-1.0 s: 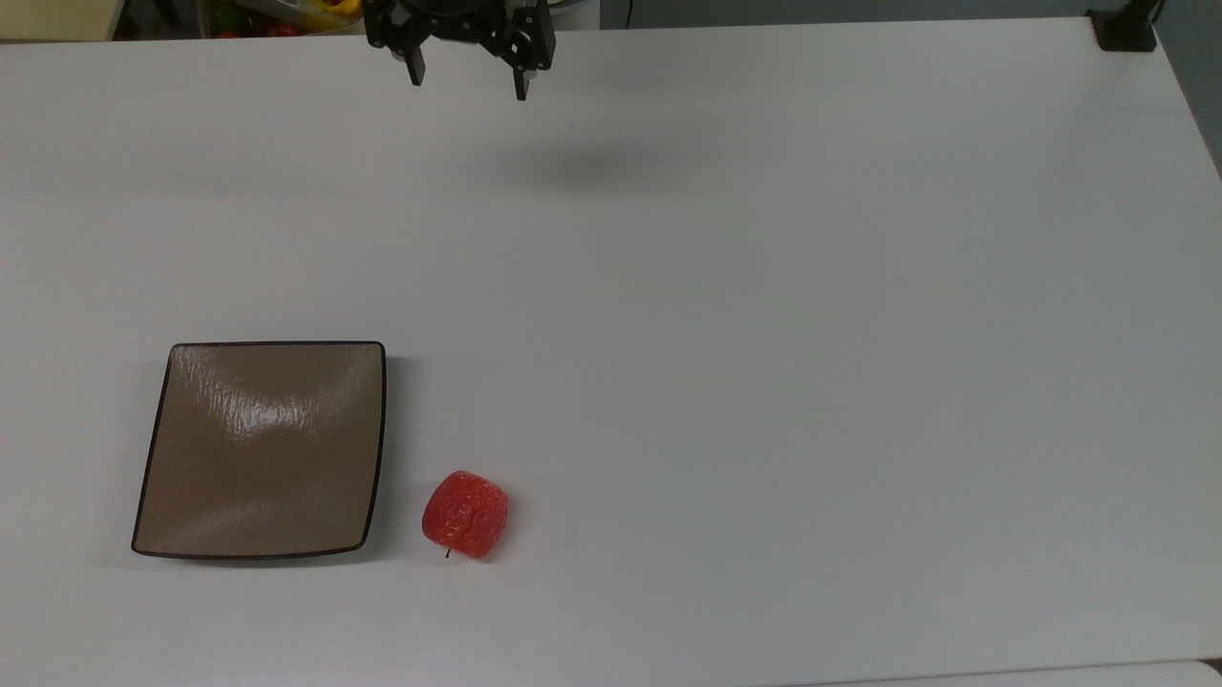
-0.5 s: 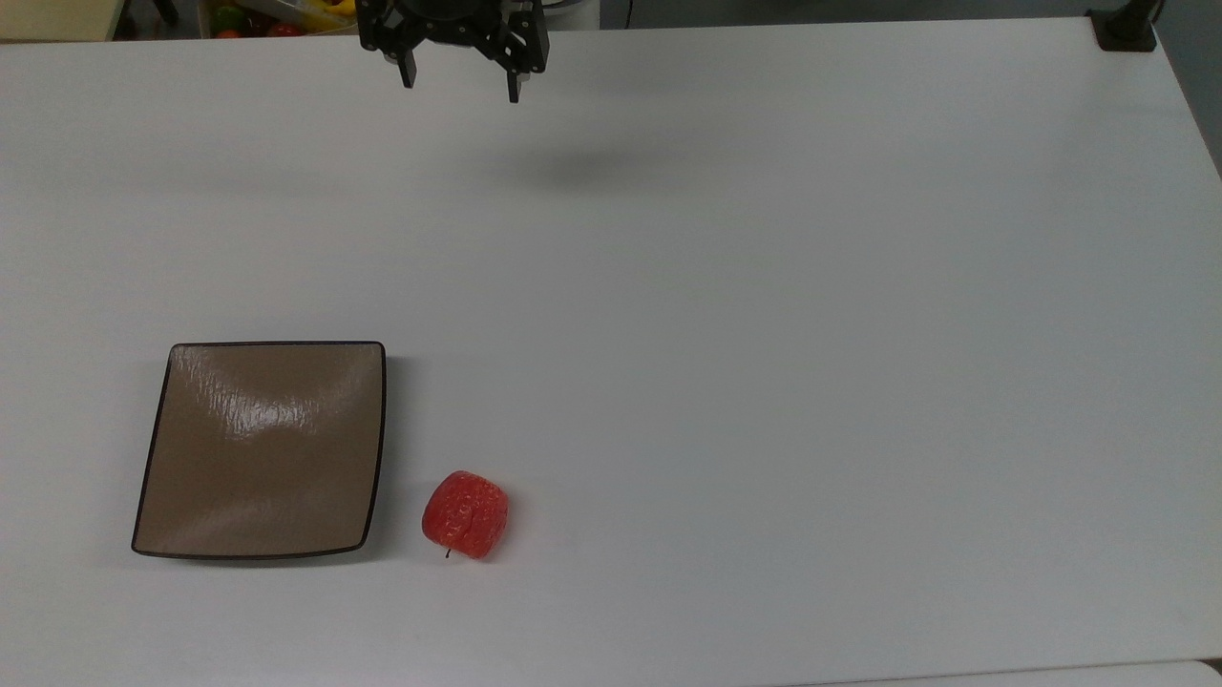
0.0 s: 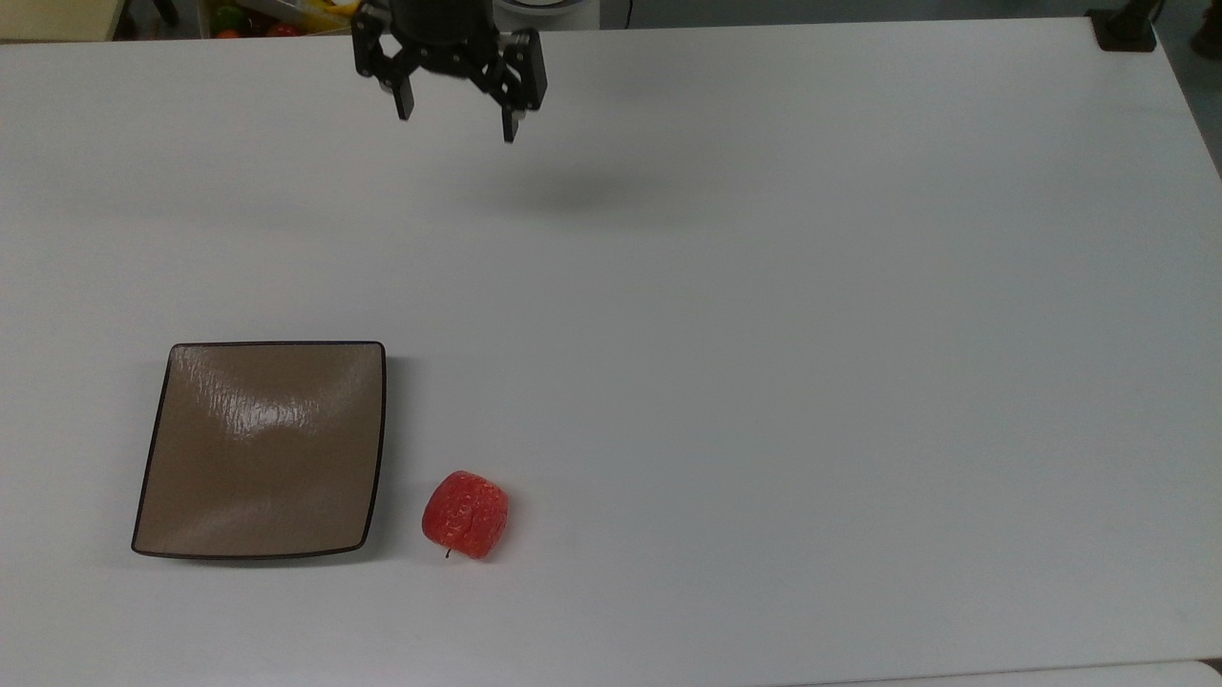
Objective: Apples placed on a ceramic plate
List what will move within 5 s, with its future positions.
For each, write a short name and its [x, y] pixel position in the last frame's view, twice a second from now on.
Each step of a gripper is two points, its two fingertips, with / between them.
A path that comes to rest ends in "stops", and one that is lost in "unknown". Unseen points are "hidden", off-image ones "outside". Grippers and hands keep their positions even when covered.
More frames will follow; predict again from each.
red apple: [464, 515] [464, 515] [464, 515] [464, 515] [464, 515] [464, 516] [462, 521] [392, 503] [305, 468] [260, 434] [254, 430]
gripper: [411, 114]/[506, 133] [398, 261]/[484, 300] [388, 383]/[469, 430] [399, 443]/[473, 494] [422, 473]/[496, 523] [433, 481]/[505, 527] [441, 497]/[495, 530] [385, 485]/[441, 522] [268, 432]/[318, 474] [265, 412]/[330, 466] [265, 409]/[334, 466]

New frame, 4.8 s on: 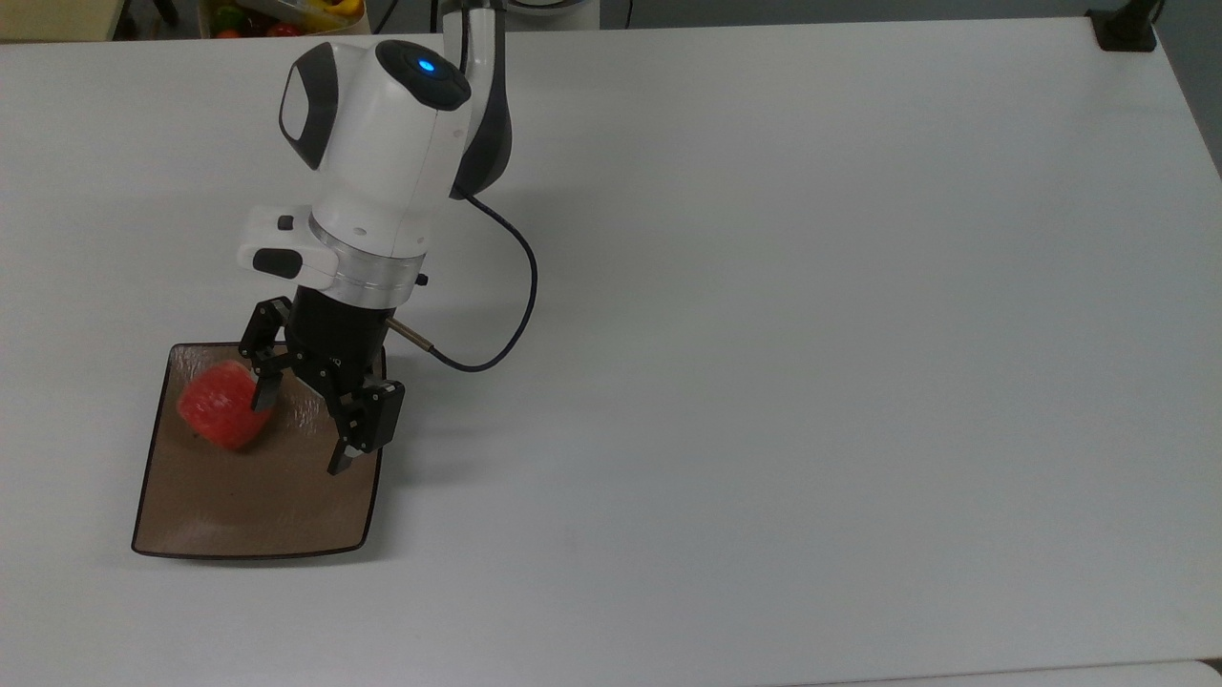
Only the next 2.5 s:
red apple: [225, 405] [287, 459] [257, 433] [271, 452] [269, 438] [267, 454]
gripper: [264, 409]/[333, 466] [292, 390]/[364, 443] [306, 322]/[385, 369] [377, 179]/[472, 201] [407, 77]/[504, 89] [423, 74]/[519, 83]

